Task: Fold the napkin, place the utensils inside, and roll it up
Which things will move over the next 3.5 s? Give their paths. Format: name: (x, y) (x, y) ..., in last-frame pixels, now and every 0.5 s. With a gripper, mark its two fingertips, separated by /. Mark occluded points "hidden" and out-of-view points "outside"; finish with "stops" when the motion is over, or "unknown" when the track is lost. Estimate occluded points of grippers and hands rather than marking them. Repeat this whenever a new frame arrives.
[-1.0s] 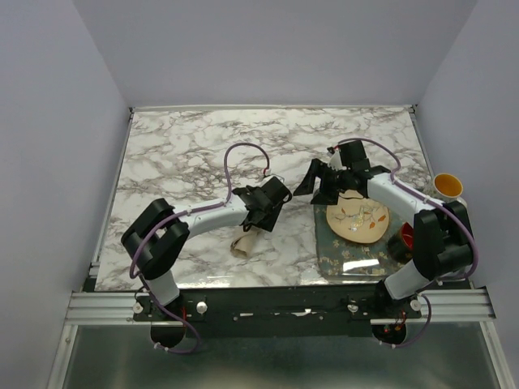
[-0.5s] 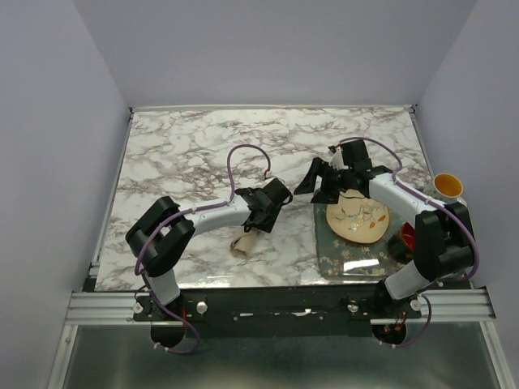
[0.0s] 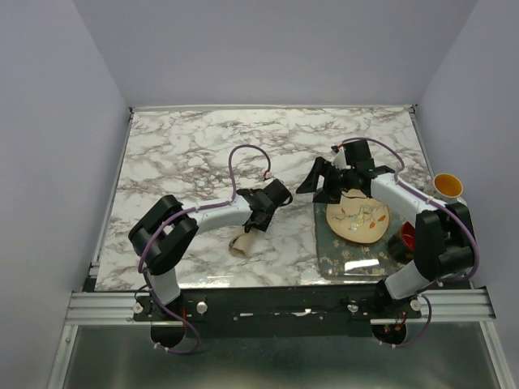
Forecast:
rolled beige napkin: (256, 222) (235, 201) (210, 177) (199, 164) (197, 162) stops
robot's left gripper: (246, 218)/(258, 223) (233, 203)/(241, 206) (208, 174)/(215, 177) (191, 157)/(203, 162) (185, 152)/(206, 161) (197, 136)/(222, 141) (248, 190)/(270, 197) (250, 186)/(271, 192)
robot's right gripper: (298, 191)/(313, 200) (299, 190)/(314, 199) (306, 183)/(319, 193) (306, 183)/(319, 193) (305, 183)/(319, 193) (306, 184)/(320, 192) (321, 190)/(339, 188) (342, 200)/(363, 197)

